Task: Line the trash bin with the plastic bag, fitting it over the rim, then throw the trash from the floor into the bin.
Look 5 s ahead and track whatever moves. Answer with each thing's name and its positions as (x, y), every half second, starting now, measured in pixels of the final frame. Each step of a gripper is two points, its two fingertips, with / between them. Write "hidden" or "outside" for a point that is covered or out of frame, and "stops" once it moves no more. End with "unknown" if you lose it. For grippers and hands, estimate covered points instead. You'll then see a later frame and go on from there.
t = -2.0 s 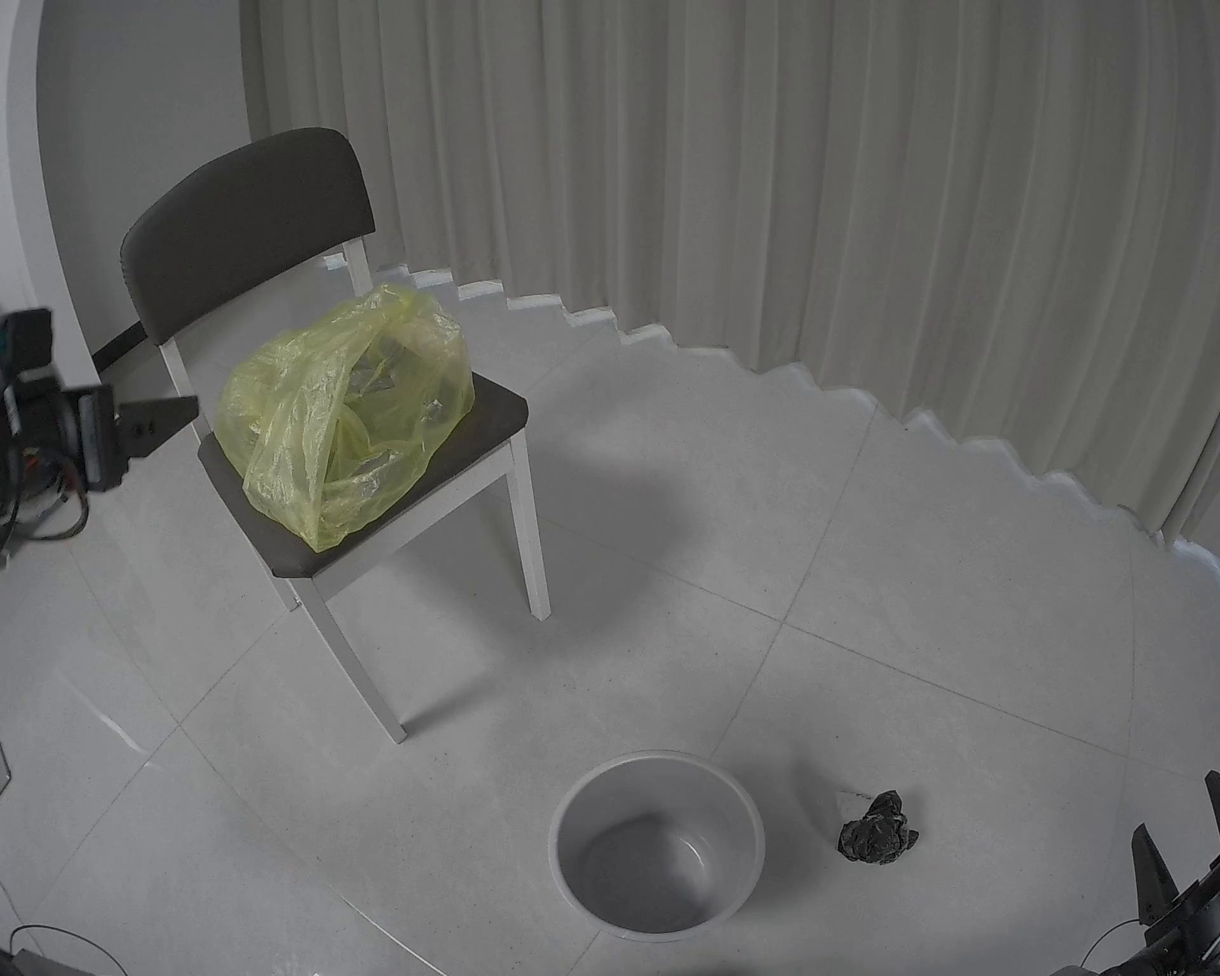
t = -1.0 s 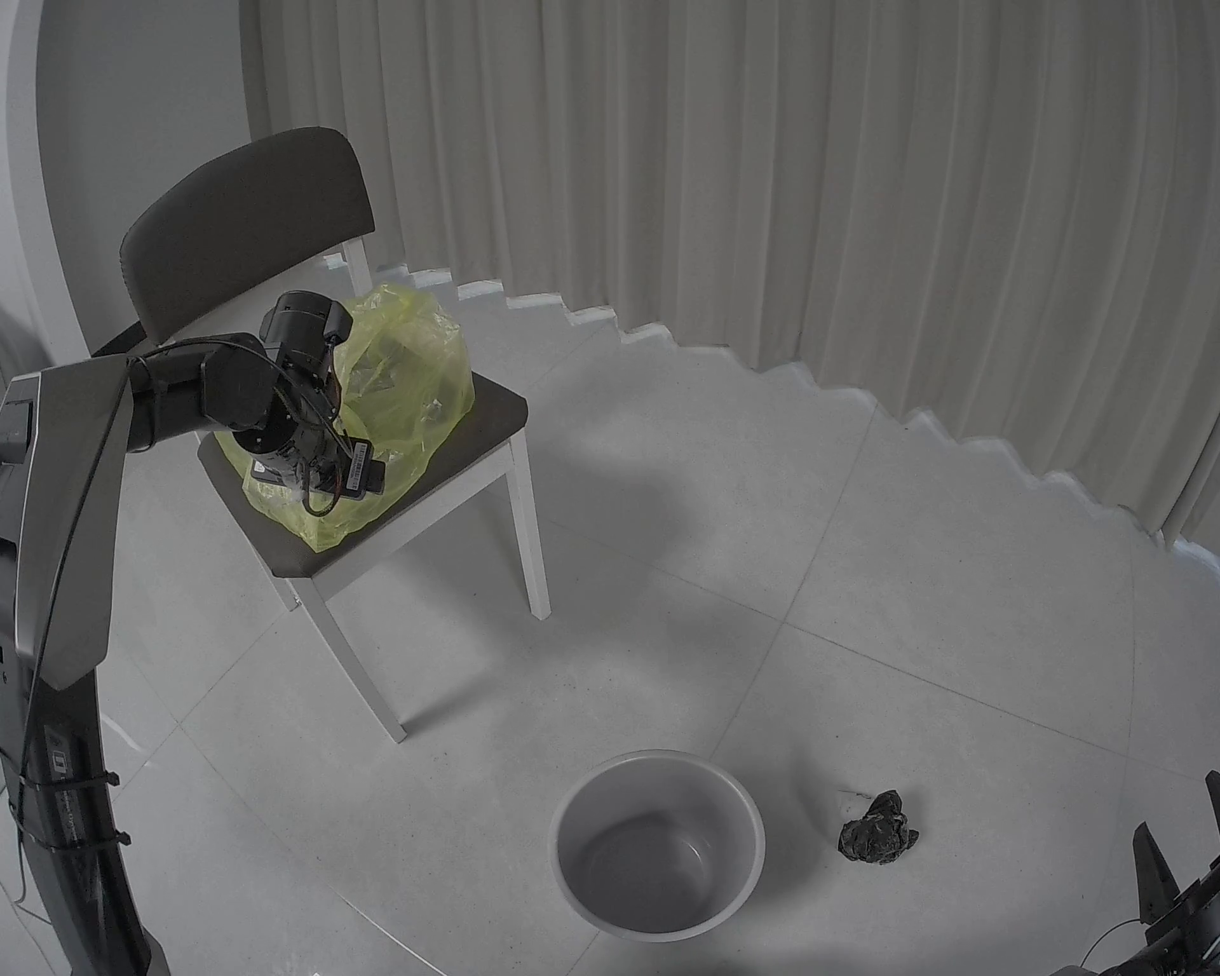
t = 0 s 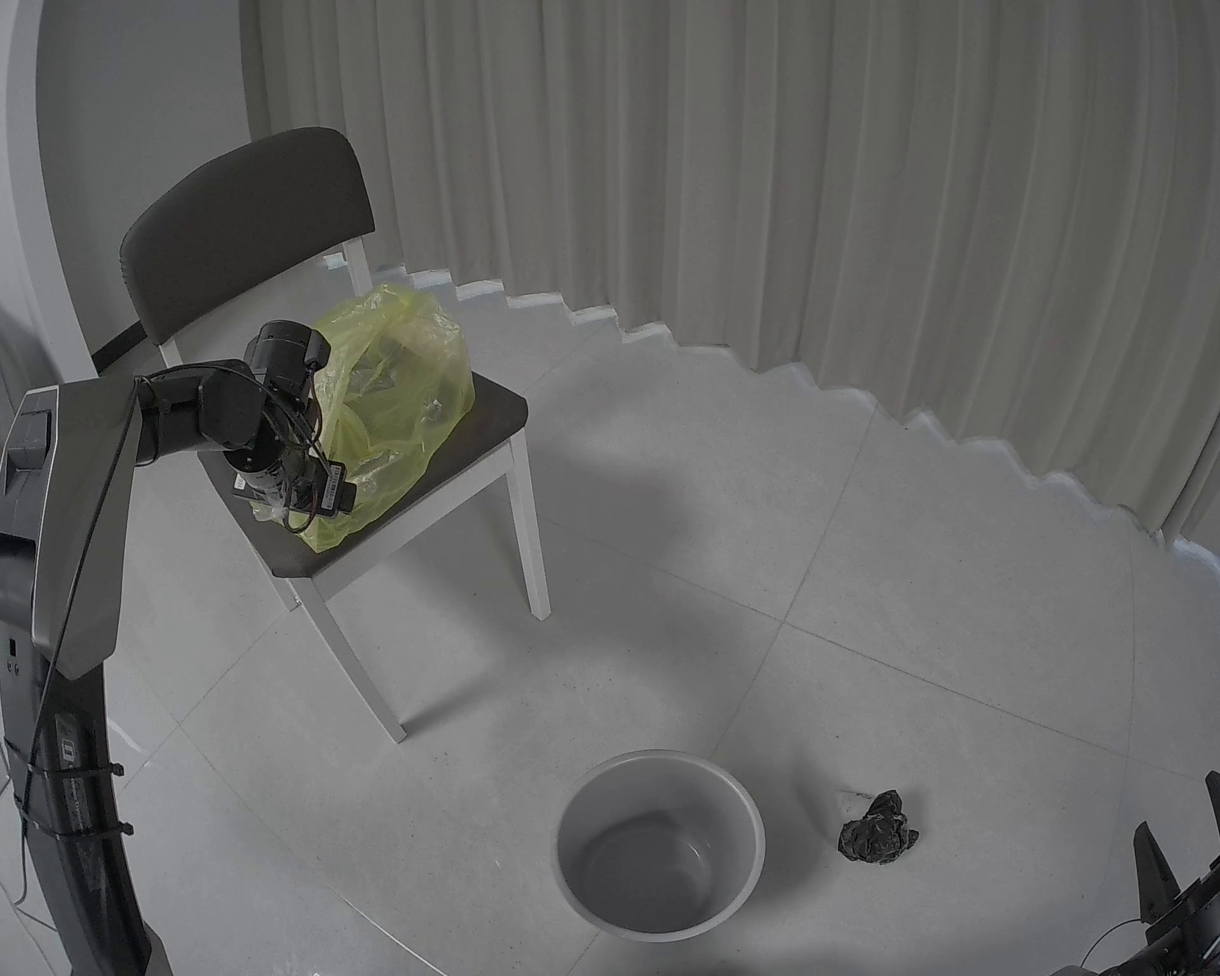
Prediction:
yellow plastic bag: (345, 412) (345, 412) (349, 408) (351, 385) (463, 561) (576, 737) (609, 763) (663, 807) (707, 878) (724, 944) (753, 944)
robot's left gripper: (267, 494)/(346, 513) (260, 489)/(333, 506) (286, 492)/(290, 492) (312, 415)/(316, 415) (447, 509)/(452, 511) (587, 707)/(592, 714) (568, 595)/(573, 602) (627, 771)/(630, 780) (616, 953)/(618, 964) (655, 969)/outside (696, 958)/(699, 969)
robot's right gripper: (1146, 822)/(1210, 777) (1146, 822)/(1210, 777) (1147, 821)/(1211, 777) (1214, 773)/outside outside (1171, 642)/(1208, 574) (1181, 611)/(1212, 544) (1183, 547)/(1212, 493) (1064, 534)/(1108, 495) (904, 678)/(957, 626) (897, 851)/(944, 780)

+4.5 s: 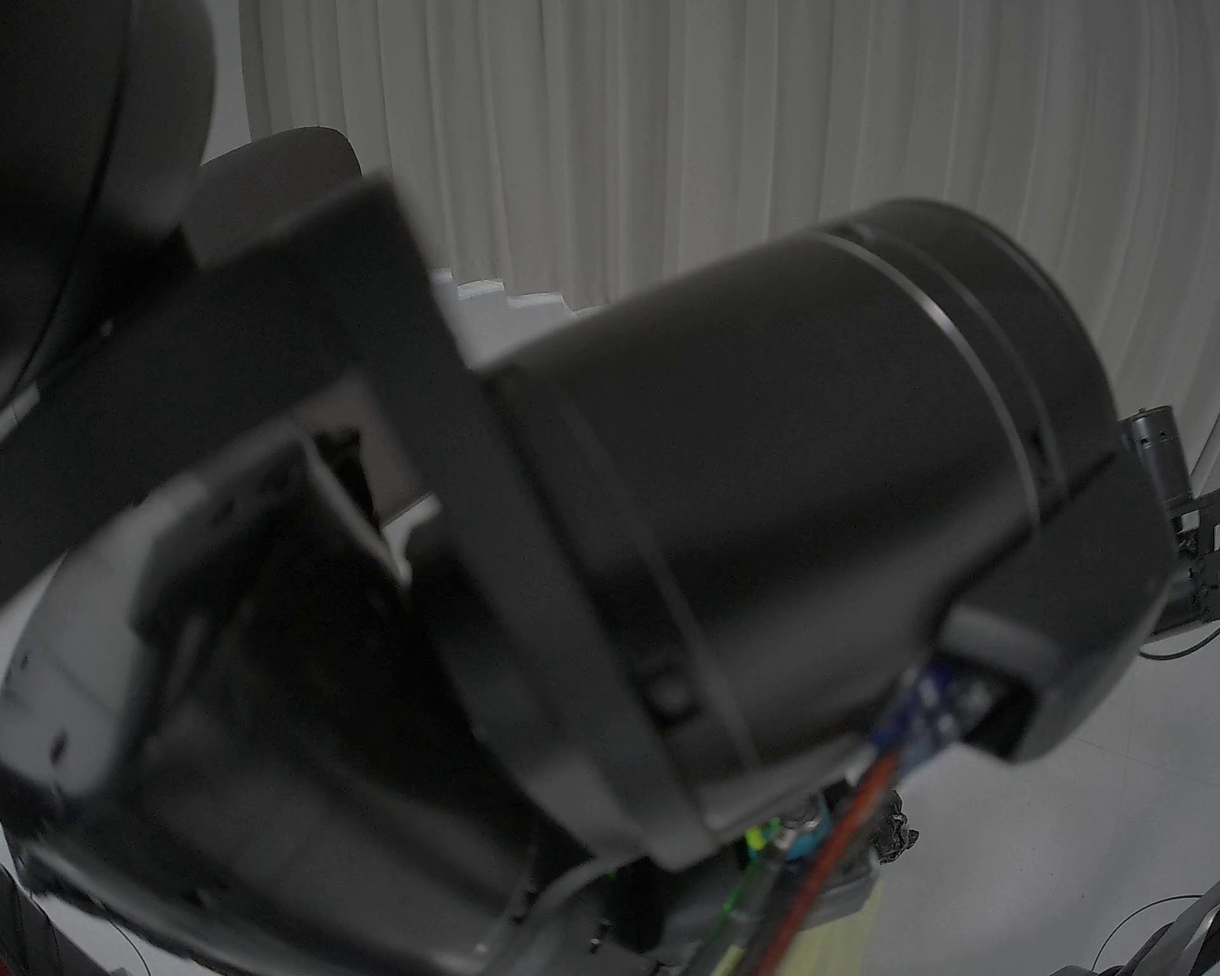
yellow plastic bag: (724, 944) (753, 944) (782, 944) (750, 888) (718, 833) (686, 778) (682, 801) (671, 799) (661, 808) (628, 779) (595, 749)
robot's left gripper: (655, 969)/outside (696, 958)/(699, 969) (759, 932)/(761, 944) (721, 904)/(723, 916) (444, 807)/(449, 815) (452, 789)/(458, 793) (464, 816)/(469, 819) (464, 809)/(470, 813) (464, 813)/(470, 819) (436, 807)/(443, 814) (355, 650)/(362, 656)
robot's right gripper: (904, 678)/(957, 626) (897, 851)/(944, 780) (888, 868)/(938, 800) (915, 842)/(924, 830) (917, 775)/(920, 772) (853, 730)/(856, 727) (832, 742)/(835, 740) (808, 744)/(811, 741) (802, 744)/(805, 741) (799, 735)/(802, 732) (798, 733)/(801, 730)

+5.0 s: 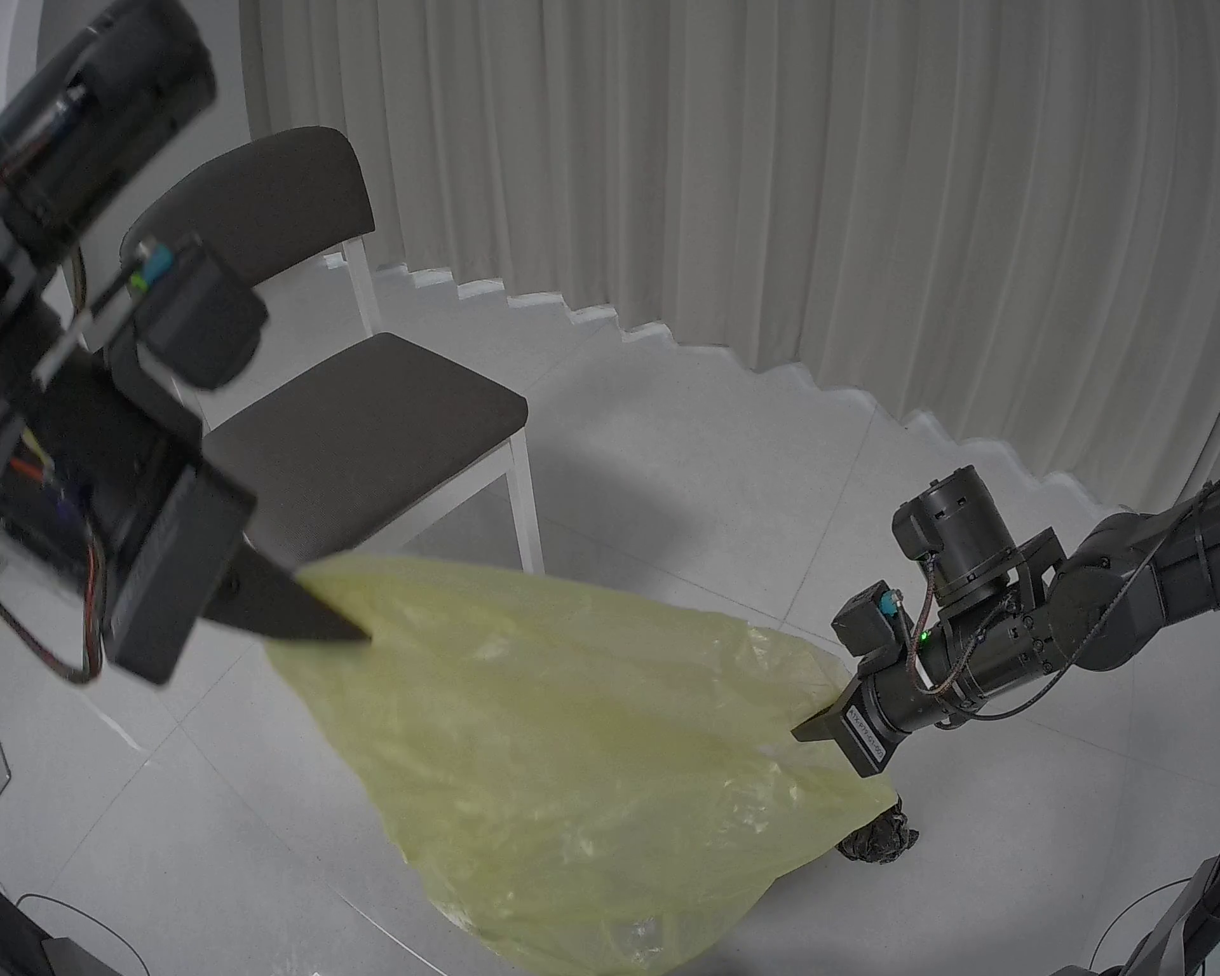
yellow plastic bag: (595, 749) (599, 665) (652, 688) (666, 732) (677, 765) (702, 777) (687, 781) (660, 801) (664, 821) (674, 835) (669, 836)
robot's left gripper: (355, 650)/(362, 656) (435, 381)/(442, 381) (466, 551)/(471, 553) (507, 646)/(512, 647) (545, 714)/(549, 715) (564, 750)/(567, 750) (576, 789)/(580, 790) (477, 825)/(481, 826) (514, 849)/(518, 850) (495, 832)/(499, 834) (506, 832)/(510, 834)
robot's right gripper: (798, 733)/(801, 730) (804, 728)/(807, 725) (831, 716)/(834, 713) (814, 751)/(817, 748) (798, 777)/(801, 775) (814, 786)/(817, 783) (819, 774)/(821, 771) (775, 764)/(778, 762) (861, 797)/(863, 794) (845, 768)/(847, 765) (829, 766)/(832, 763)

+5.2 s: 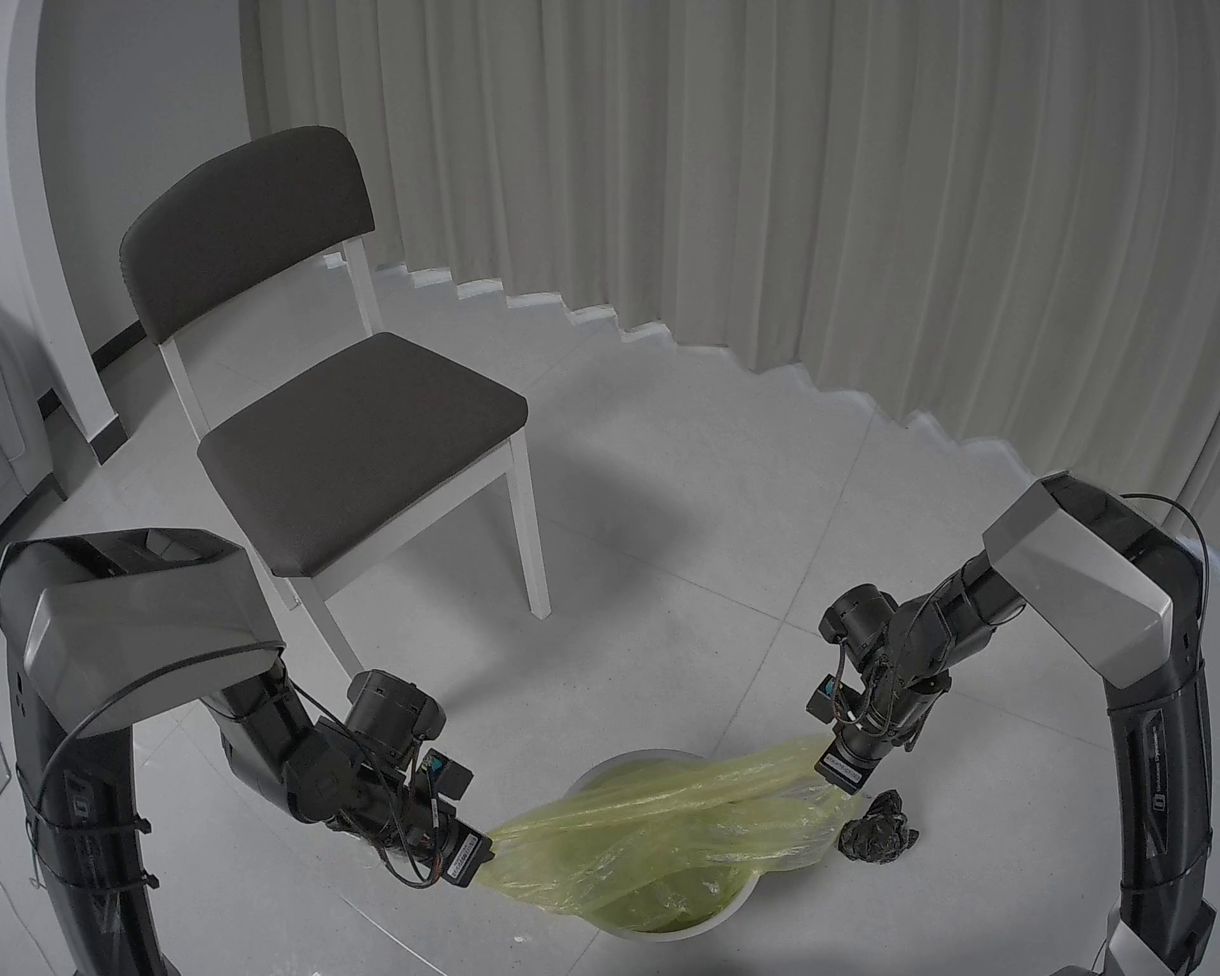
yellow plastic bag: (667, 837) (666, 830) (663, 805) (661, 779) (663, 767) (652, 781) (645, 789) (649, 781) (653, 773) (652, 778) (649, 791)
gray trash bin: (660, 844) (658, 834) (652, 801) (647, 777) stops
robot's left gripper: (488, 857)/(492, 860) (486, 834)/(489, 837) (487, 835)/(490, 837) (483, 831)/(487, 833) (487, 724)/(491, 726) (501, 717)/(504, 718) (443, 855)/(446, 857) (434, 830)/(436, 833) (473, 773)/(476, 775) (483, 776)/(486, 778) (466, 798)/(469, 801)
robot's right gripper: (833, 779)/(835, 776) (834, 783)/(836, 781) (833, 780)/(835, 777) (833, 765)/(835, 763) (841, 729)/(843, 727) (819, 727)/(821, 725) (836, 793)/(839, 791) (862, 768)/(864, 765) (841, 742)/(843, 739) (850, 755)/(852, 752) (849, 776)/(851, 773)

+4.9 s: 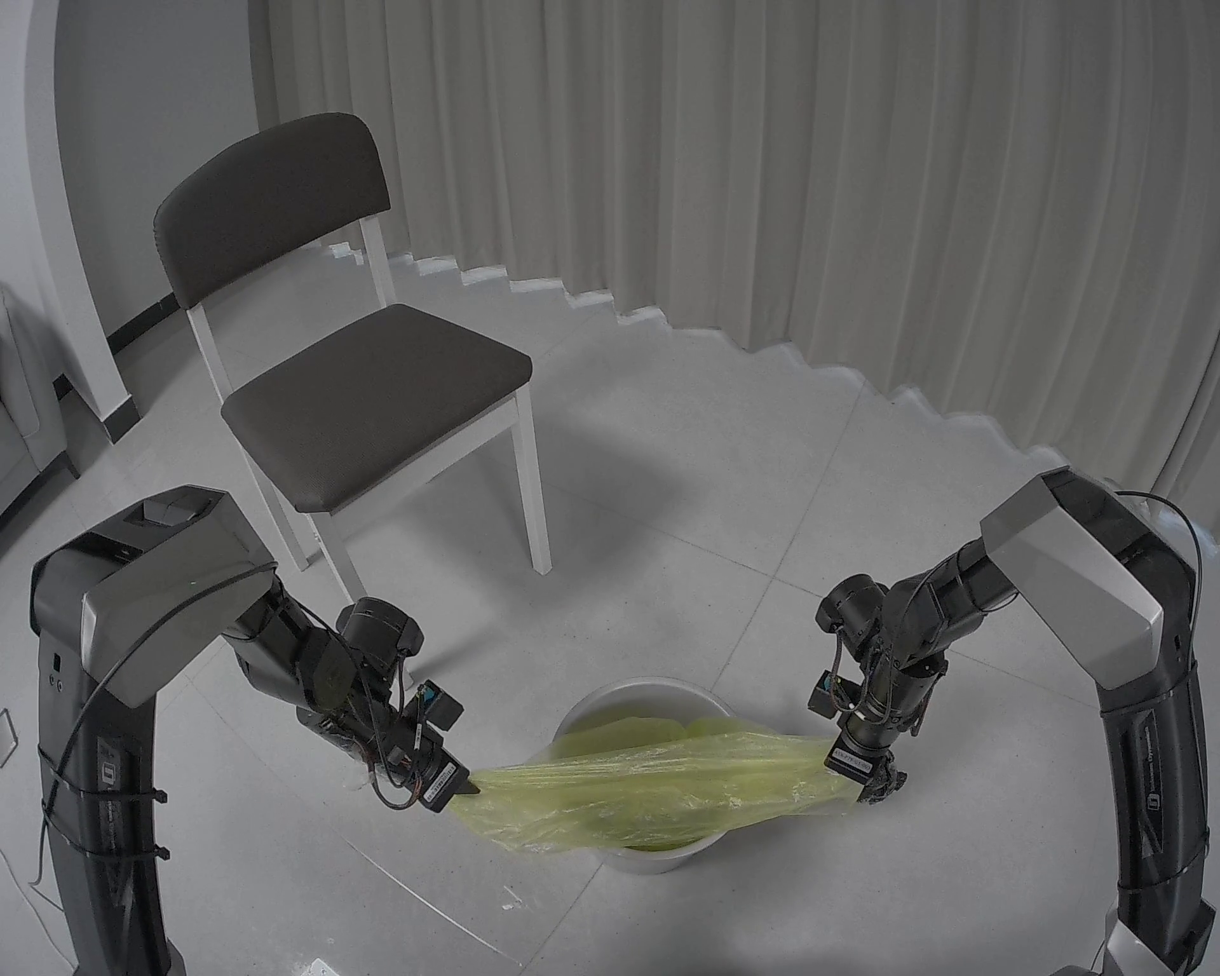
yellow plastic bag: (650, 787) (650, 797) (657, 800) (664, 797) (665, 797) (665, 797) (663, 790) (663, 747) (665, 759) (661, 740) (656, 721)
robot's left gripper: (475, 792)/(477, 794) (461, 796)/(463, 799) (476, 796)/(478, 799) (470, 770)/(489, 795) (454, 758)/(501, 813) (455, 763)/(501, 818) (455, 758)/(504, 809) (460, 711)/(519, 748) (448, 679)/(515, 703) (450, 678)/(516, 704) (453, 642)/(522, 664)
robot's right gripper: (847, 771)/(849, 768) (852, 793)/(867, 762) (838, 779)/(873, 708) (784, 774)/(821, 702) (721, 787)/(759, 713) (705, 785)/(744, 713) (725, 751)/(727, 747) (721, 650)/(723, 647) (734, 698)/(737, 695) (733, 641)/(735, 639) (720, 587)/(723, 584)

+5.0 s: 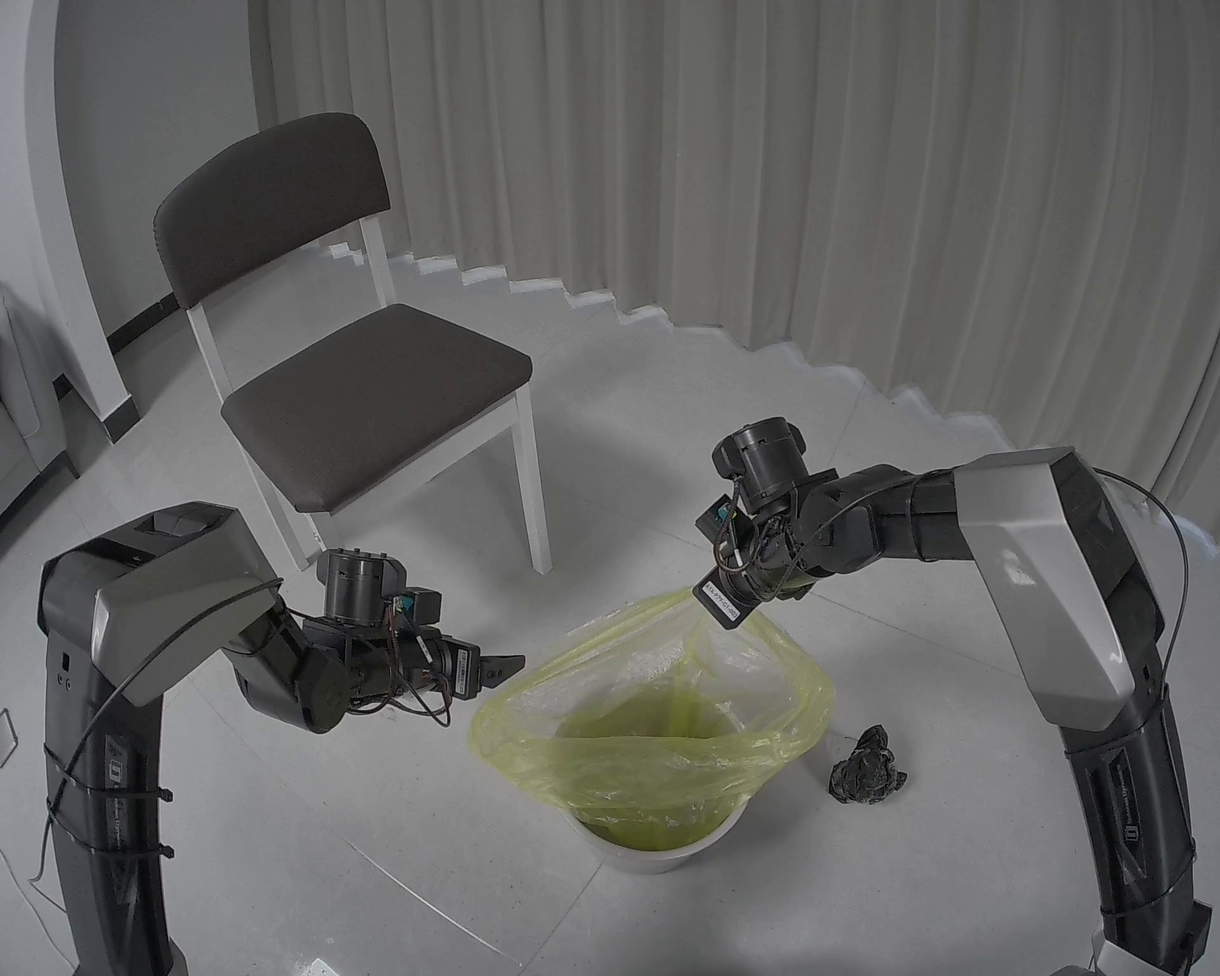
yellow plastic bag: (656, 721) (654, 730) (654, 734) (674, 749) (694, 765) (696, 768) (692, 773) (688, 780) (683, 786) stops
gray trash bin: (654, 774) (654, 774) (654, 774) (673, 788) (692, 803) (694, 804) (688, 806) (681, 809) stops
robot's left gripper: (453, 642)/(522, 664) (449, 643)/(518, 665) (447, 637)/(516, 660) (448, 634)/(516, 657) (452, 640)/(520, 664) (460, 649)/(529, 675) (463, 654)/(532, 681) (466, 661)/(534, 687) (465, 665)/(532, 690) (466, 663)/(534, 688) (474, 688)/(541, 714)
robot's right gripper: (720, 587)/(723, 584) (718, 622)/(721, 619) (695, 633)/(739, 589) (707, 618)/(766, 563) (723, 654)/(781, 598) (787, 669)/(843, 619) (762, 701)/(815, 650) (769, 668)/(772, 666) (769, 755)/(772, 752) (740, 693)/(798, 645) (732, 709)/(792, 652)

